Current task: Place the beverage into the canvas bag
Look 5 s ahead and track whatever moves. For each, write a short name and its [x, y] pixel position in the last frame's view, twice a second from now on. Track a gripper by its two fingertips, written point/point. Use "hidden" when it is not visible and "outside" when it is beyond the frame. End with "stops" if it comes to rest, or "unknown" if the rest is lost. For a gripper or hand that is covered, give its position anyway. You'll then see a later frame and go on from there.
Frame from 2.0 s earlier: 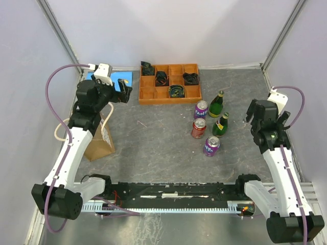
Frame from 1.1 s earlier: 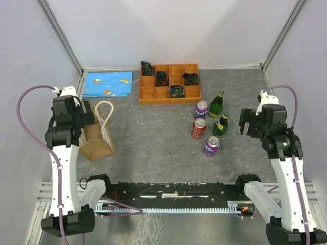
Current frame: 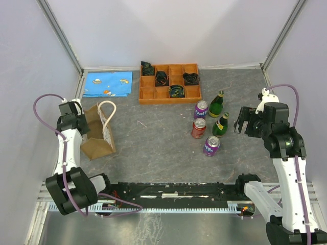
brown canvas bag: [98, 132] [113, 128] [135, 127] [152, 128] [162, 136] [164, 138] [163, 138] stops
robot's left gripper: [83, 130]/[83, 130] [101, 126]/[101, 126] [123, 123]/[123, 123] [143, 119]/[143, 119] [150, 131]/[150, 131] [151, 133]/[151, 133] [150, 138]/[162, 132] [144, 121]/[158, 116] [138, 127]/[151, 122] [149, 105]/[161, 102] [145, 96]/[159, 97]
robot's right gripper: [235, 124]/[254, 127] [235, 123]/[253, 127] [235, 122]/[252, 126] [237, 123]/[254, 128] [241, 125]/[259, 130] [242, 126]/[260, 131] [242, 126]/[261, 132] [238, 116]/[256, 120] [232, 114]/[248, 118] [230, 119]/[247, 122] [230, 118]/[247, 122]

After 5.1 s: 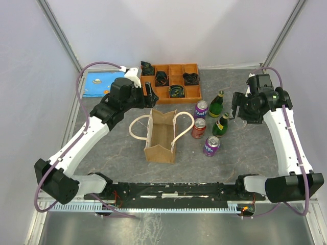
brown canvas bag: [161, 136] [161, 136] [160, 138] [162, 142] [167, 139] [169, 139] [172, 138] stops
robot's left gripper: [145, 97]/[158, 97] [144, 108]/[154, 110] [149, 122]/[151, 123] [156, 127]/[156, 127] [158, 125]/[158, 125] [161, 124]/[161, 124] [156, 124]/[169, 121] [150, 113]/[164, 113] [147, 109]/[162, 109] [147, 110]/[162, 111] [146, 112]/[161, 113]
robot's right gripper: [230, 118]/[247, 122] [230, 120]/[247, 123] [230, 120]/[246, 123] [229, 121]/[246, 125] [229, 123]/[246, 126] [229, 125]/[246, 128] [228, 121]/[245, 124] [228, 113]/[244, 116] [228, 115]/[244, 119] [223, 117]/[240, 120] [219, 115]/[235, 118]

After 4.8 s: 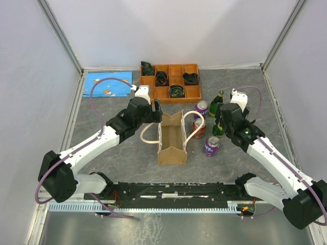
green glass bottle: [221, 126] [221, 126] [221, 126] [222, 126] [223, 127] [226, 130] [226, 124] [221, 108] [210, 96] [185, 94] [170, 104]
robot's left gripper: [147, 111]/[161, 112] [147, 112]/[162, 113] [149, 113]/[163, 114] [149, 114]/[163, 115] [150, 114]/[164, 116] [149, 113]/[164, 114] [145, 112]/[160, 113] [134, 111]/[149, 110] [130, 113]/[145, 112] [129, 114]/[143, 112] [128, 115]/[142, 114]
robot's right gripper: [219, 116]/[236, 119] [220, 116]/[236, 119] [220, 115]/[236, 119] [222, 116]/[236, 121] [226, 116]/[233, 119] [227, 120]/[234, 122] [228, 113]/[236, 115] [224, 96]/[231, 97] [212, 83]/[219, 83] [186, 76]/[193, 75] [161, 92]/[168, 90]

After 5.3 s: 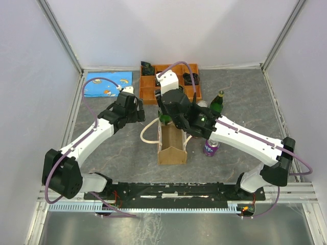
green glass bottle: [165, 111] [172, 118] [175, 122] [177, 122] [177, 122] [178, 123] stops
robot's left gripper: [128, 116]/[143, 115] [129, 117]/[143, 116] [130, 118]/[144, 117] [130, 118]/[144, 117] [132, 118]/[146, 118] [147, 105]/[157, 104] [158, 124]/[167, 125] [160, 129]/[160, 129] [160, 130]/[160, 130] [160, 130]/[160, 130] [156, 130]/[163, 132]
robot's right gripper: [161, 98]/[168, 95] [167, 104]/[174, 102] [171, 109]/[177, 107] [174, 110]/[180, 108] [174, 110]/[180, 108] [174, 111]/[180, 110] [174, 112]/[180, 111] [175, 112]/[181, 111] [174, 110]/[180, 109] [174, 110]/[180, 109] [174, 112]/[183, 110]

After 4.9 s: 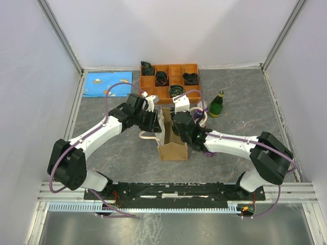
green glass bottle: [217, 105] [217, 105] [217, 105] [217, 105] [217, 105] [217, 105] [216, 105] [219, 108] [213, 93] [200, 90] [181, 100]
robot's left gripper: [158, 130]/[161, 131] [155, 128]/[165, 130] [156, 125]/[166, 127] [156, 125]/[166, 127] [155, 128]/[165, 130] [155, 128]/[166, 131] [155, 129]/[165, 131] [155, 129]/[165, 131] [156, 127]/[166, 129] [152, 116]/[163, 118] [146, 117]/[156, 118]
robot's right gripper: [175, 112]/[181, 110] [172, 106]/[183, 104] [190, 73]/[204, 74] [213, 85]/[226, 87] [214, 99]/[228, 102] [213, 93]/[225, 96] [217, 94]/[223, 96] [220, 97]/[226, 98] [219, 75]/[225, 76] [204, 72]/[210, 73] [176, 85]/[182, 84]

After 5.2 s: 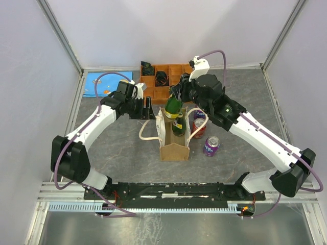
green glass bottle: [175, 104] [172, 111] [168, 118] [165, 125] [166, 129] [166, 132] stops
robot's left gripper: [144, 118]/[155, 118] [144, 118]/[154, 118] [154, 127]/[156, 127] [154, 130]/[154, 130] [155, 131]/[155, 131] [155, 131]/[155, 131] [155, 131]/[155, 131] [153, 131]/[157, 131] [155, 126]/[159, 127] [155, 118]/[160, 120] [153, 119]/[159, 121]
robot's right gripper: [174, 87]/[180, 86] [166, 104]/[171, 102] [164, 105]/[170, 103] [160, 112]/[165, 109] [161, 118]/[166, 116] [160, 122]/[165, 119] [157, 126]/[163, 123] [157, 125]/[166, 120] [160, 108]/[173, 103] [195, 59]/[211, 60] [196, 92]/[210, 92]

